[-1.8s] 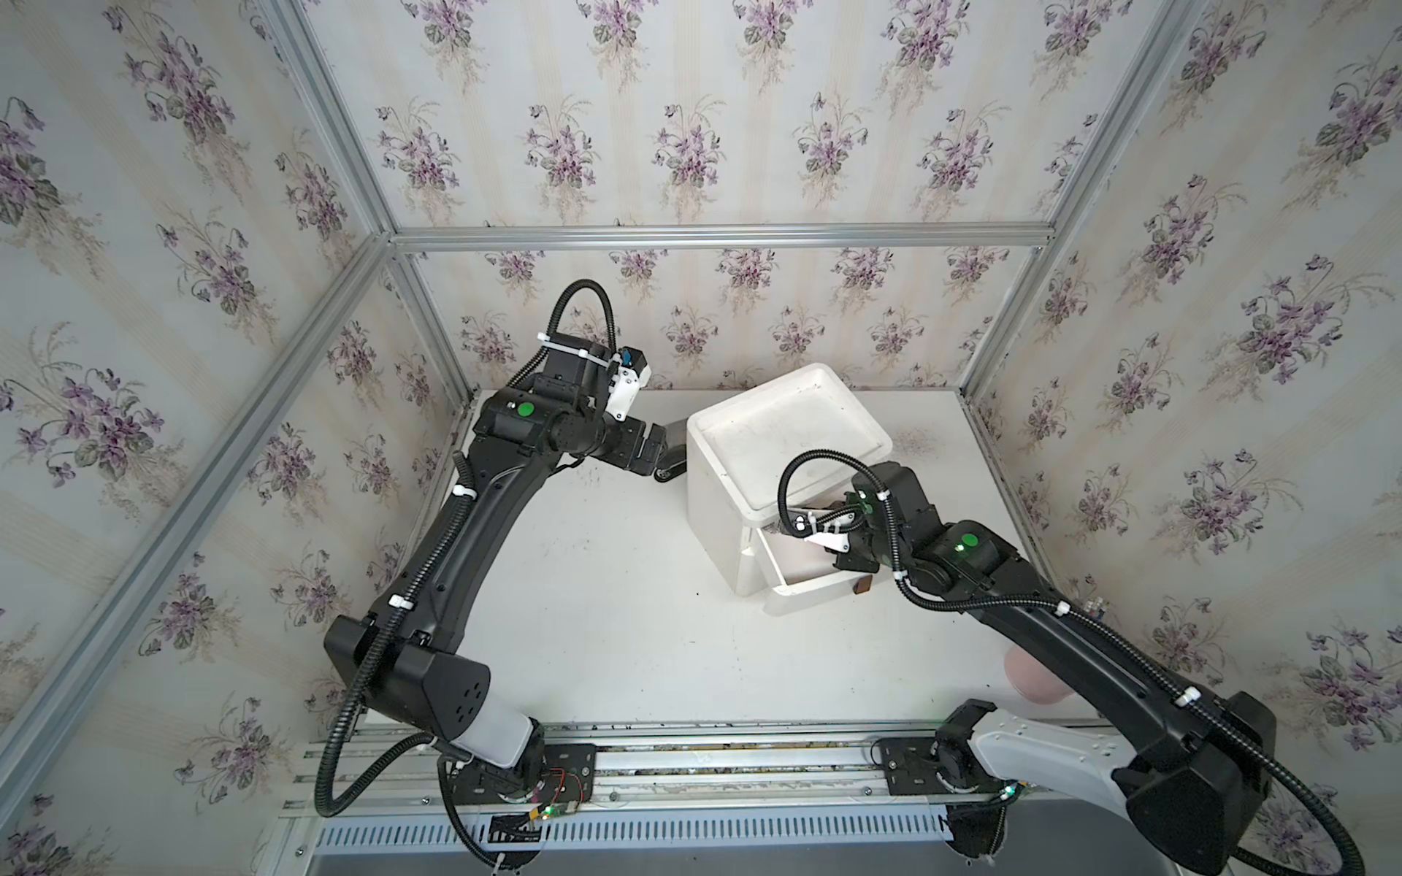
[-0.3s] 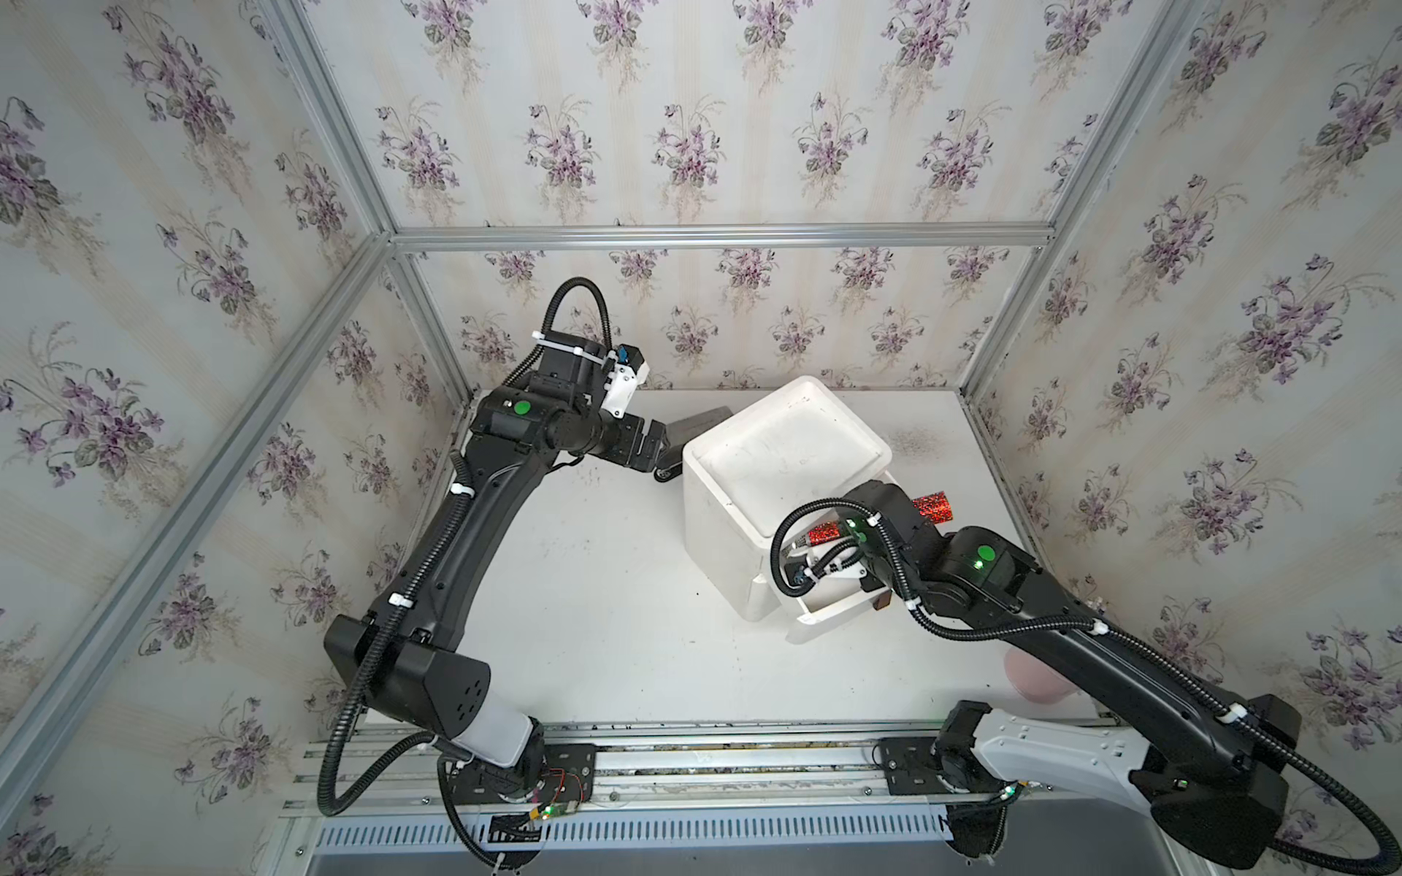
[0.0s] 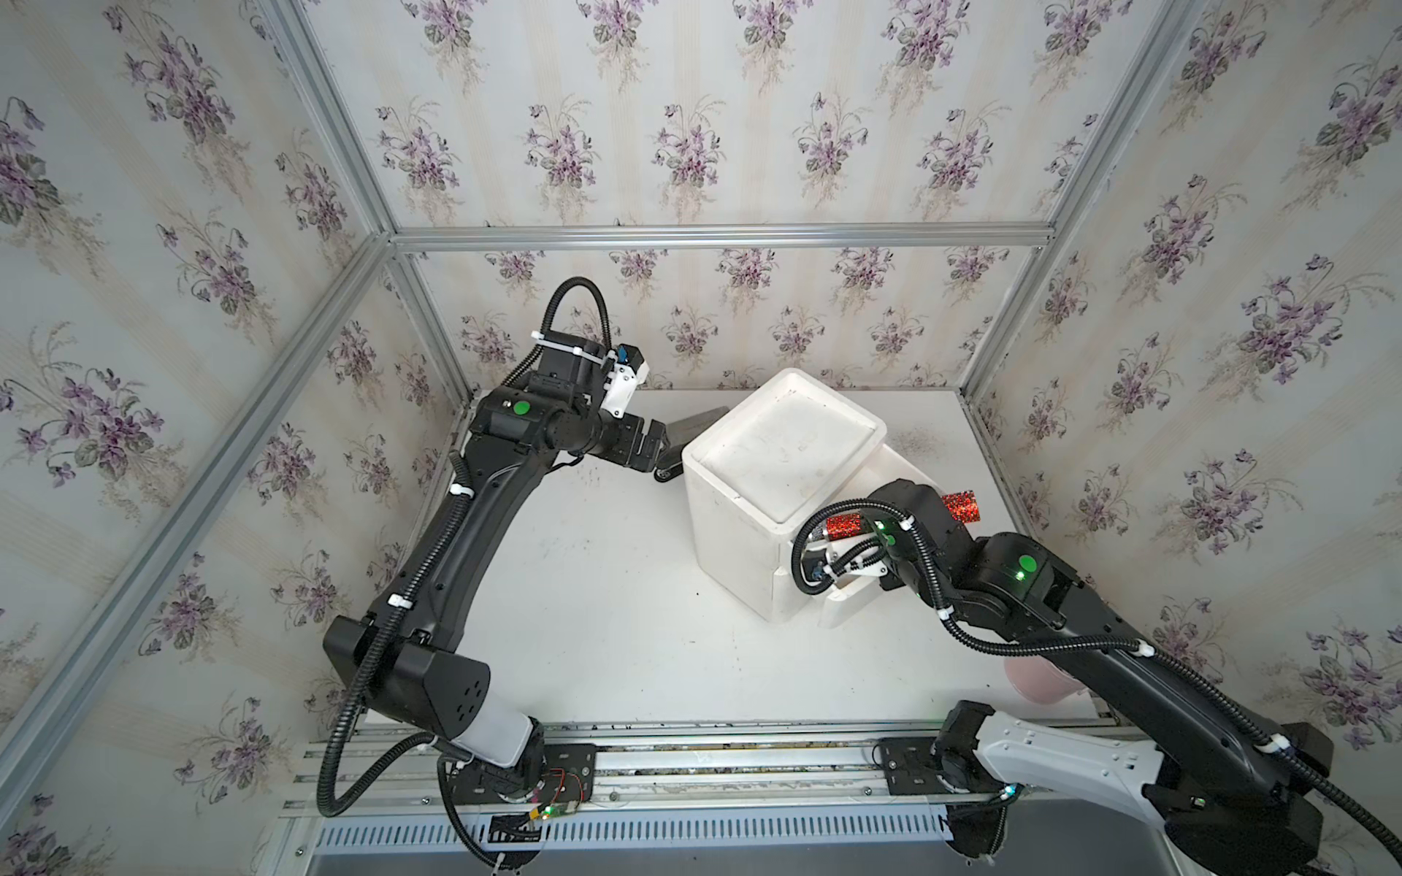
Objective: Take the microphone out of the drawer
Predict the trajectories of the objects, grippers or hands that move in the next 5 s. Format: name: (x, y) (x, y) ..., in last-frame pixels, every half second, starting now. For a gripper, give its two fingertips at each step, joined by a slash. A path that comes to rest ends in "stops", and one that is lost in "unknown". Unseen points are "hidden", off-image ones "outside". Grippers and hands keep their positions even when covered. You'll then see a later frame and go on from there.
white drawer cabinet: (778, 491) (783, 484) (799, 477) (812, 458) (819, 460) (815, 471) (805, 481) (764, 485) (731, 480) (721, 493) (721, 493)
white top drawer: (863, 541) (877, 523) (895, 513) (907, 488) (915, 495) (904, 516) (884, 537) (843, 534) (812, 524) stops
red glitter microphone: (892, 517) (905, 514) (936, 506) (951, 494) (956, 510) (935, 526) (903, 536) (889, 517) (907, 474) (932, 436) (913, 509)
left gripper: (666, 436)/(655, 469) (666, 436)/(655, 469) (668, 436)/(657, 469) (677, 433)/(665, 467) (744, 410)/(731, 442) (762, 413)/(749, 442) (746, 430)/(733, 457) (702, 440)/(686, 470) (671, 450)/(656, 483) (655, 464)/(639, 497) (651, 466)/(635, 499)
right gripper: (881, 510)/(885, 537) (889, 505)/(893, 532) (916, 498)/(920, 524) (928, 482)/(929, 509) (936, 497)/(935, 523) (920, 513)/(921, 540) (891, 525)/(895, 551) (879, 507)/(881, 533) (899, 463)/(895, 487) (917, 442)/(941, 434) (902, 504)/(926, 500)

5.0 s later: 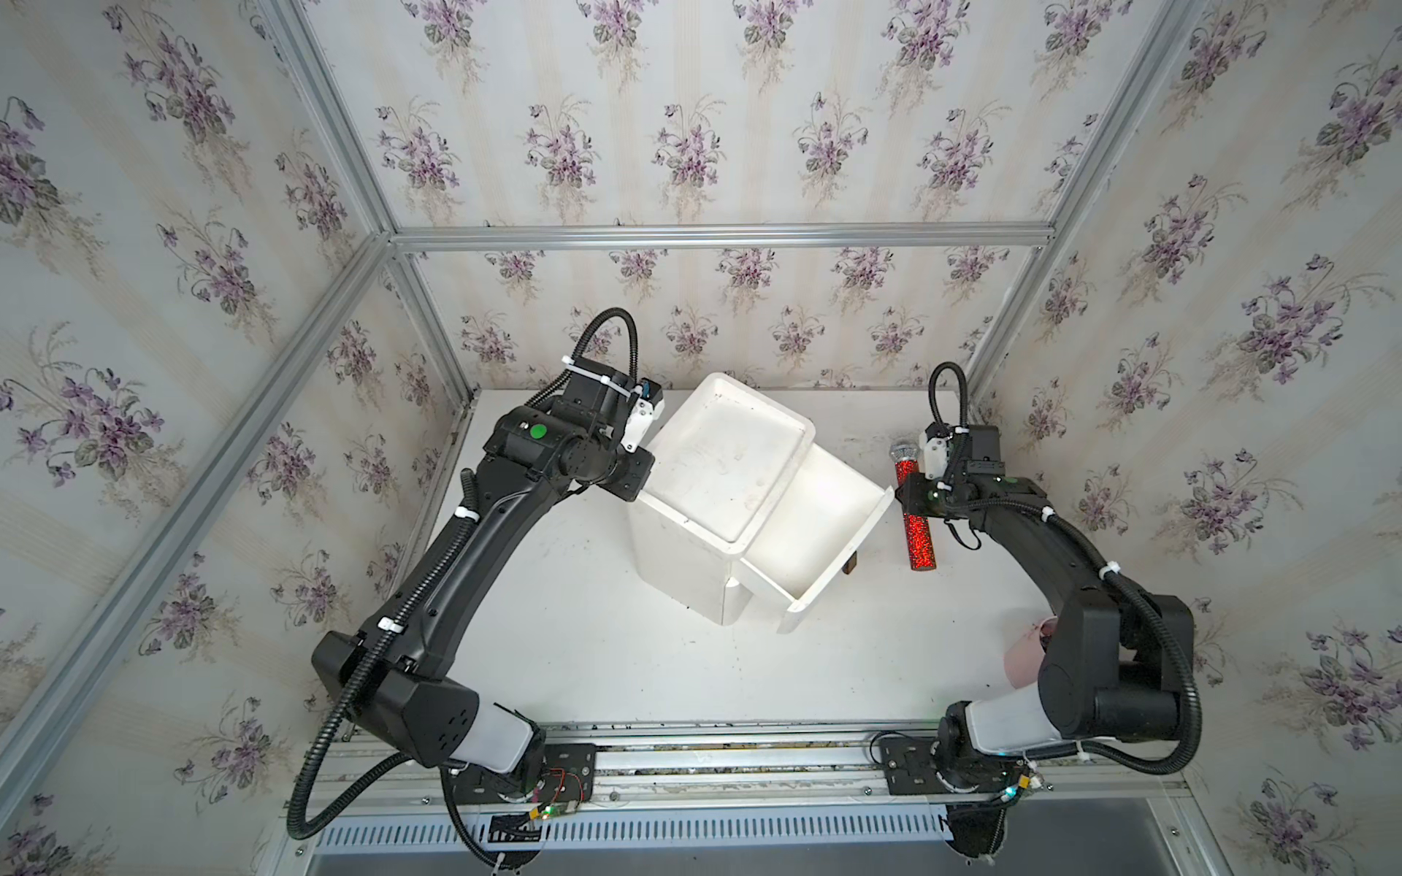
white top drawer: (808, 528) (808, 528) (808, 528) (808, 528) (808, 528) (808, 528) (800, 523) (758, 500) (749, 495) stops
red glitter microphone: (914, 506) (903, 558) (919, 549) (918, 547) (916, 547) (916, 547) (916, 547) (916, 547) (916, 547) (916, 547) hidden
left gripper: (651, 466)/(635, 499) (653, 462)/(637, 495) (653, 462)/(637, 495) (653, 464)/(637, 496) (657, 463)/(642, 495) (677, 456)/(662, 484) (711, 434)/(695, 459) (715, 445)/(698, 467) (718, 447)/(700, 470) (715, 449)/(697, 473) (707, 455)/(689, 479)
right gripper: (903, 502)/(927, 497) (887, 541)/(911, 537) (885, 534)/(915, 527) (886, 528)/(914, 520) (895, 512)/(905, 502) (898, 512)/(907, 537) (881, 510)/(892, 542) (830, 486)/(848, 525) (823, 501)/(842, 539) (815, 515)/(835, 554) (797, 520)/(822, 561)

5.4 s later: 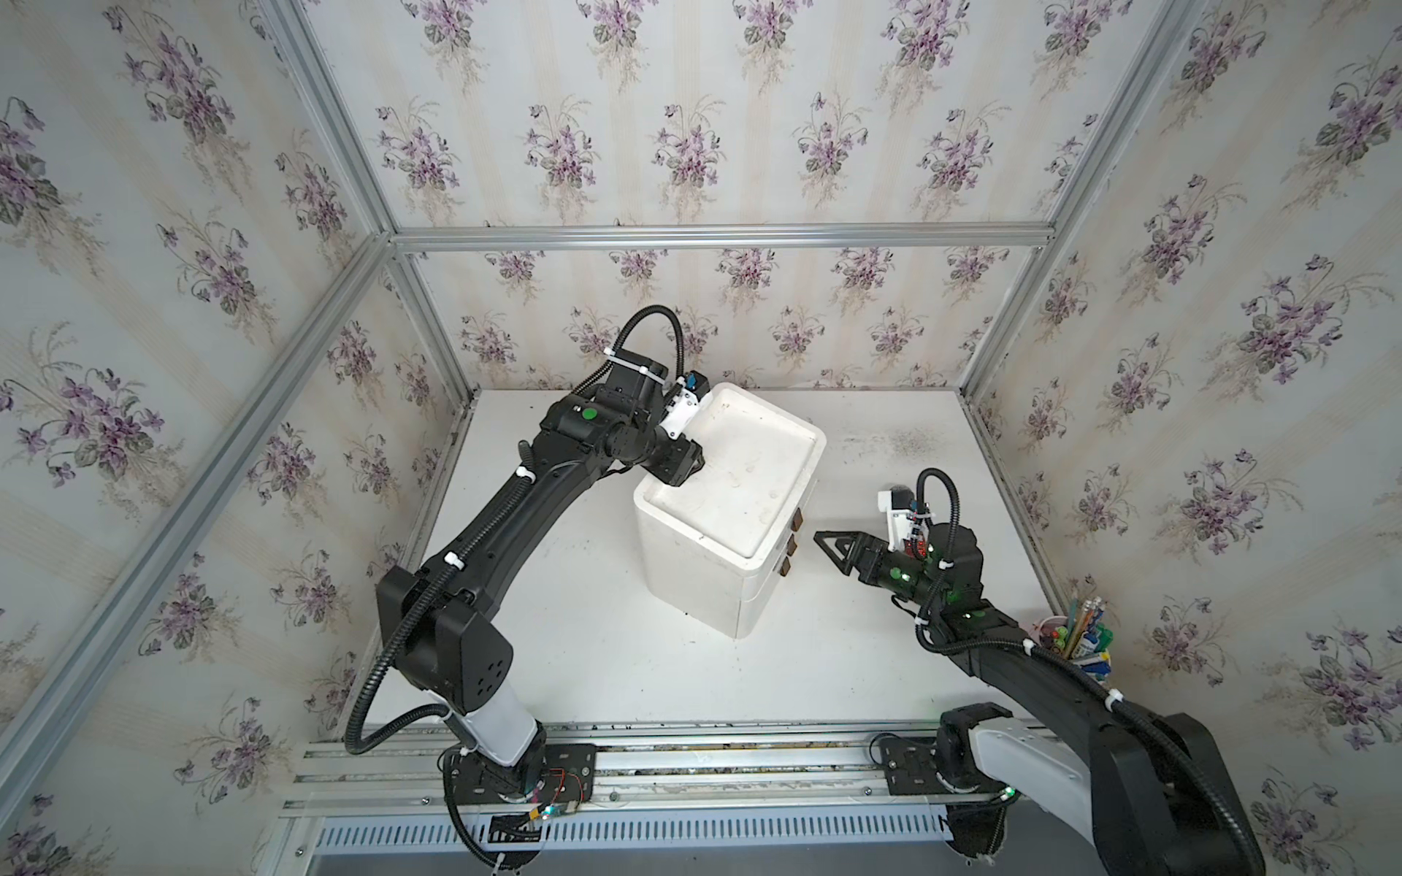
right gripper: (815, 534)/(841, 569) (802, 545)/(813, 556) (789, 543)/(795, 552) (783, 546)/(788, 555) (785, 548)/(790, 557) (806, 554)/(810, 561) (813, 550)/(817, 558) (787, 546)/(791, 557) stops

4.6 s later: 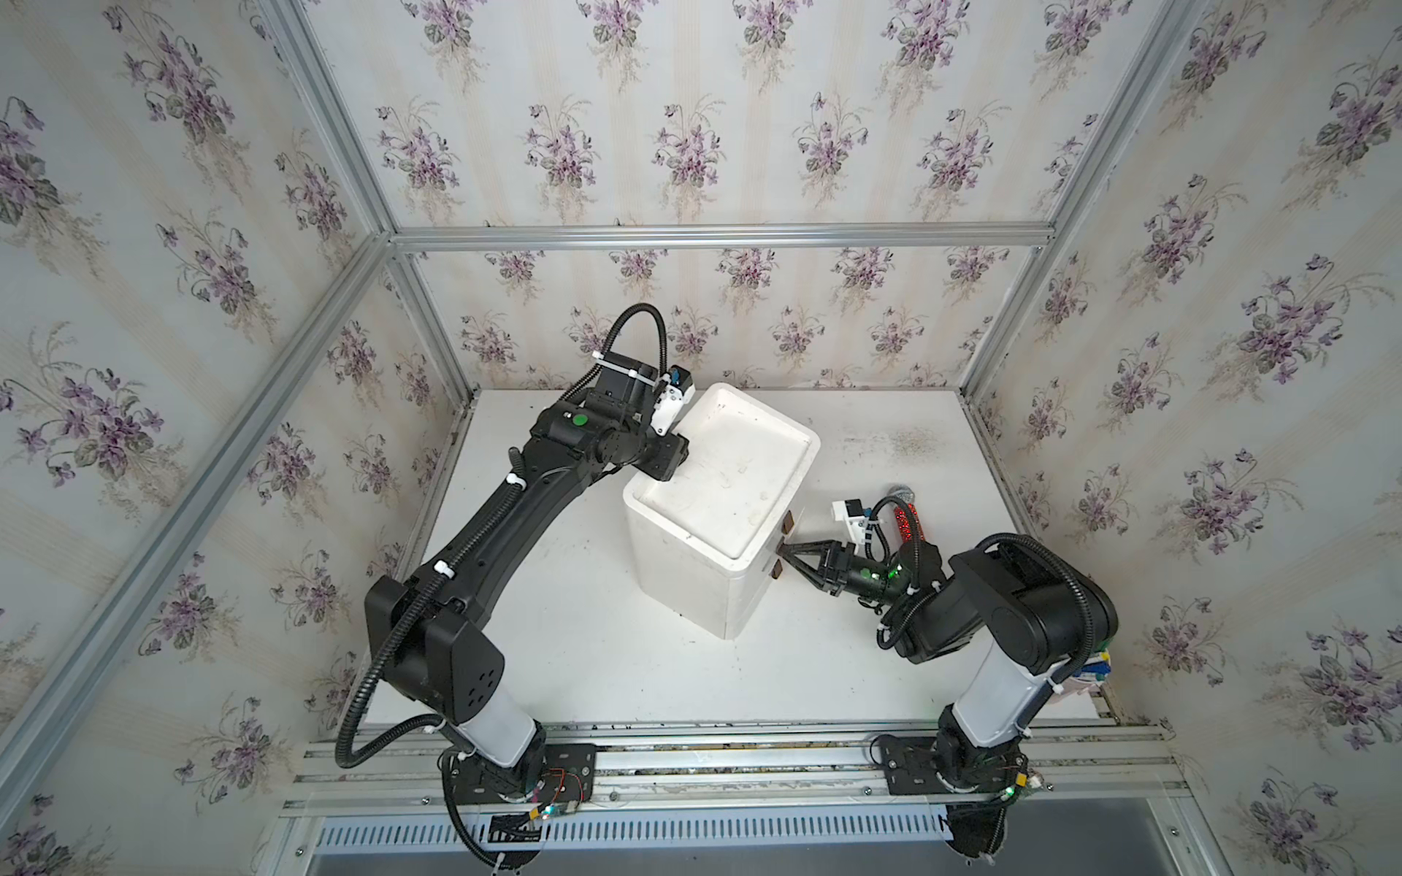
white middle drawer: (734, 532) (732, 531) (745, 536) (767, 546) (784, 552) (790, 550) (791, 550) (791, 550) (795, 551) (800, 554) (808, 565)
right gripper: (778, 545)/(782, 554) (778, 545)/(782, 553) (795, 549)/(799, 555) (824, 555)/(828, 561) (845, 560)/(849, 569) (865, 557)/(877, 586) (850, 525)/(871, 561) (818, 519)/(832, 551) (823, 520)/(829, 552) (833, 523)/(835, 556) (850, 537)/(852, 574)

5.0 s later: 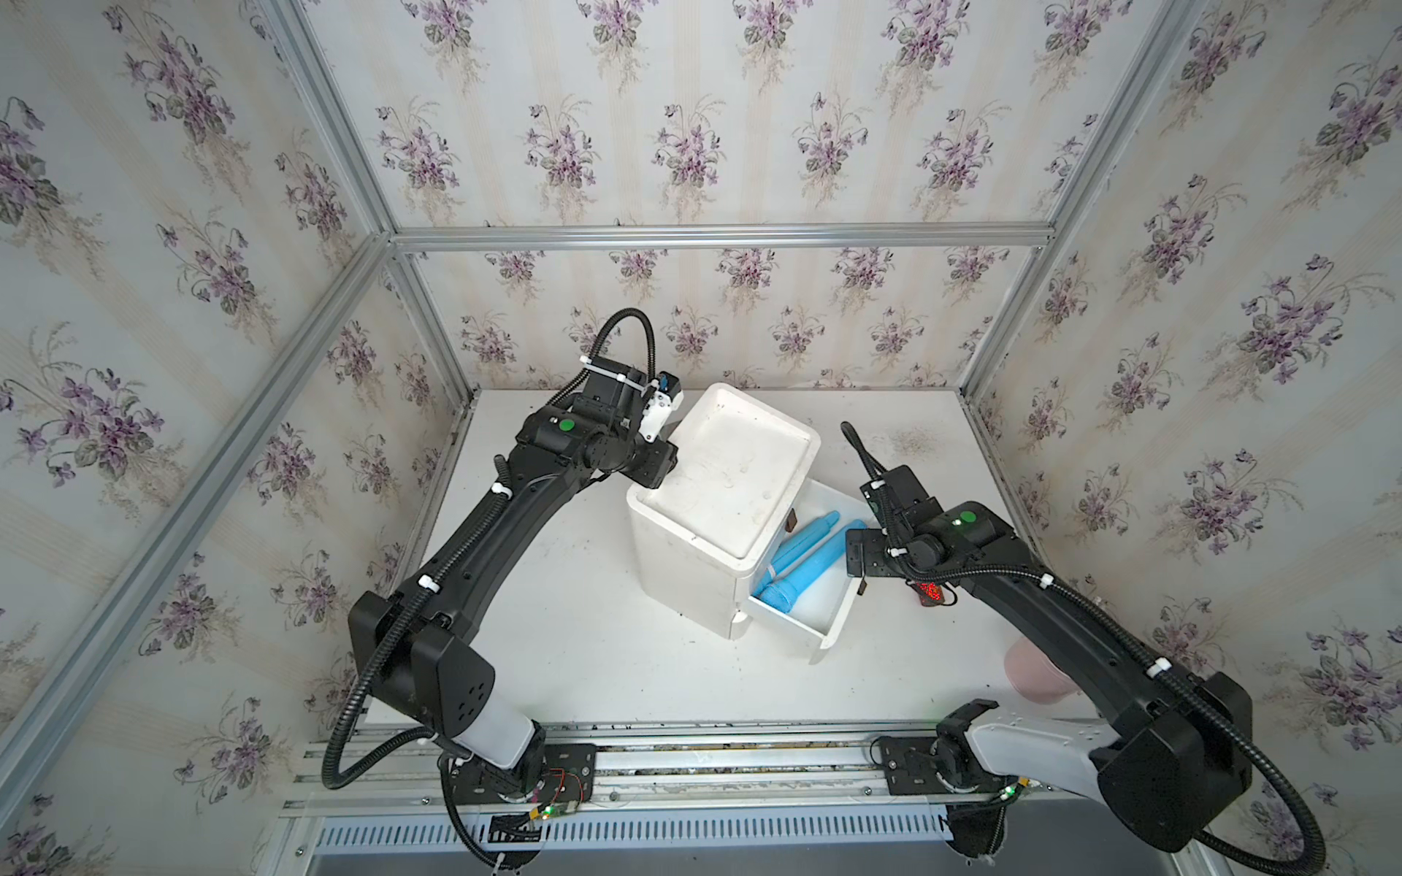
left gripper: (677, 458)/(659, 486) (675, 460)/(657, 488) (670, 464)/(653, 497) (664, 470)/(645, 509) (654, 481)/(637, 521) (659, 472)/(642, 514) (656, 470)/(635, 513) (682, 488)/(657, 528) (749, 536)/(722, 565) (817, 585)/(787, 603) (826, 591)/(799, 608)
right gripper: (850, 537)/(852, 574) (837, 508)/(848, 545) (832, 490)/(845, 526) (840, 476)/(852, 508) (830, 475)/(847, 500) (826, 502)/(845, 527) (831, 503)/(849, 533) (842, 508)/(859, 540) (860, 519)/(877, 549) (878, 529)/(896, 558) (886, 528)/(901, 558)

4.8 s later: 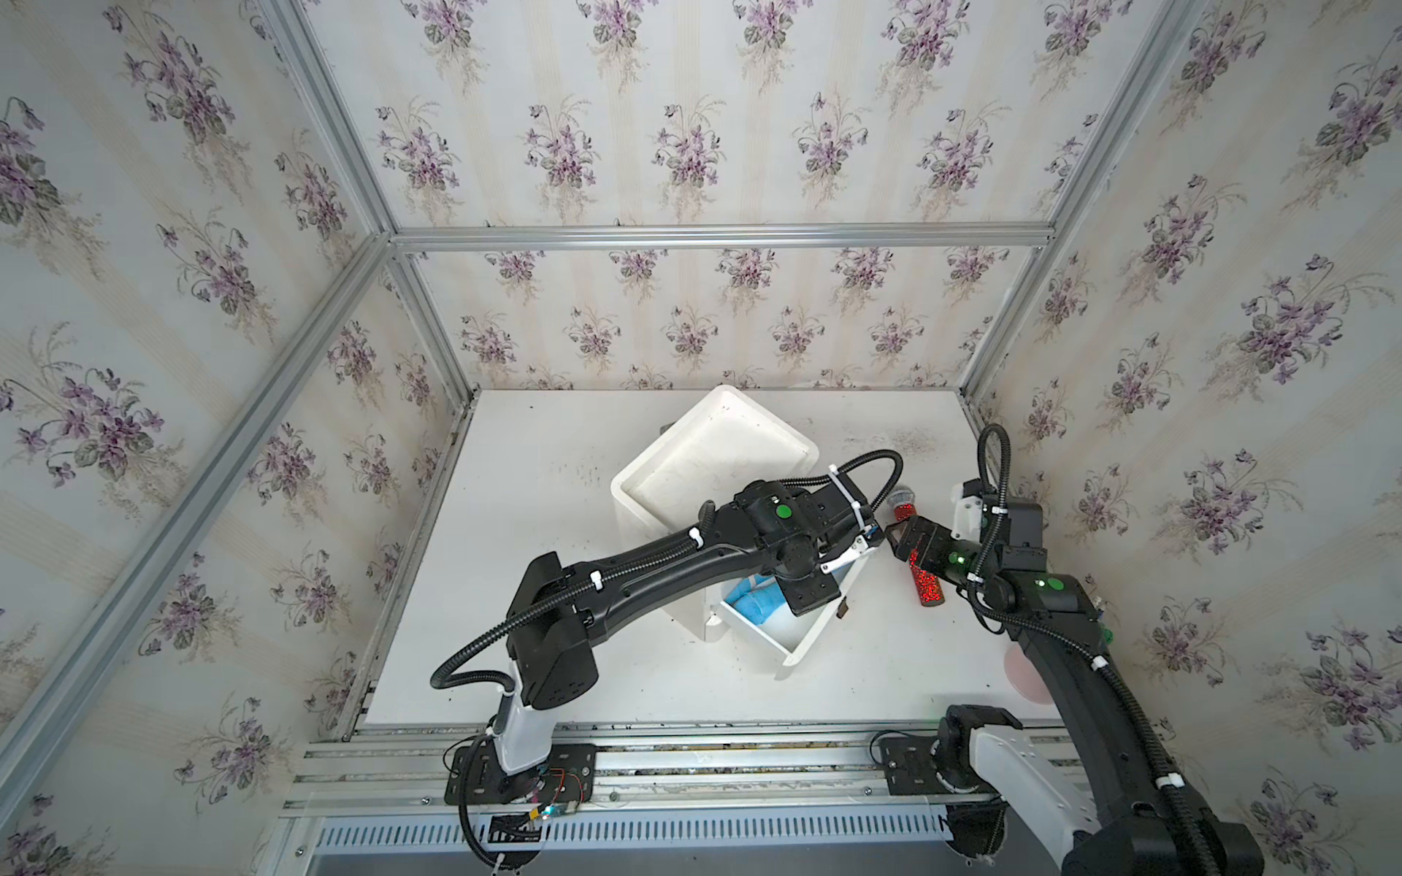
blue microphone: (795, 583) (794, 583) (793, 584) (792, 581) (794, 569) (792, 539) (762, 491) (618, 470) (555, 496) (565, 521) (561, 545)
left gripper: (830, 593)/(800, 609) (820, 588)/(799, 607) (811, 583)/(798, 605) (804, 575)/(796, 600) (803, 561)/(798, 586) (794, 535)/(792, 563) (754, 493)/(750, 529) (623, 479)/(606, 498) (568, 500)/(544, 506) (578, 517)/(552, 526) (578, 539)/(546, 552)
right gripper: (885, 528)/(900, 558) (888, 529)/(902, 558) (890, 530)/(904, 558) (892, 530)/(905, 558) (889, 529)/(904, 557) (875, 531)/(895, 561) (840, 539)/(872, 572) (811, 551)/(848, 583) stops

